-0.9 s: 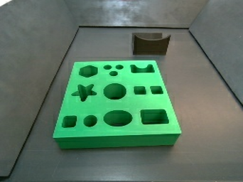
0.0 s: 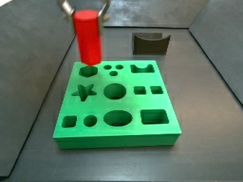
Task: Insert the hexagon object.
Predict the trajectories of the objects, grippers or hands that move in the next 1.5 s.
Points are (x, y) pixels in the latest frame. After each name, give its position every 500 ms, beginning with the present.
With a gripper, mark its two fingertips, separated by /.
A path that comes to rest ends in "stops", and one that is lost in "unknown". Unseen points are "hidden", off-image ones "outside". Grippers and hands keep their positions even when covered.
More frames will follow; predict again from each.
red hexagonal peg: (88, 38) (86, 48) (83, 58) (82, 63)
robot gripper: (75, 35)/(101, 35) (73, 45)/(97, 45) (71, 55)/(95, 55) (71, 60)/(93, 60)

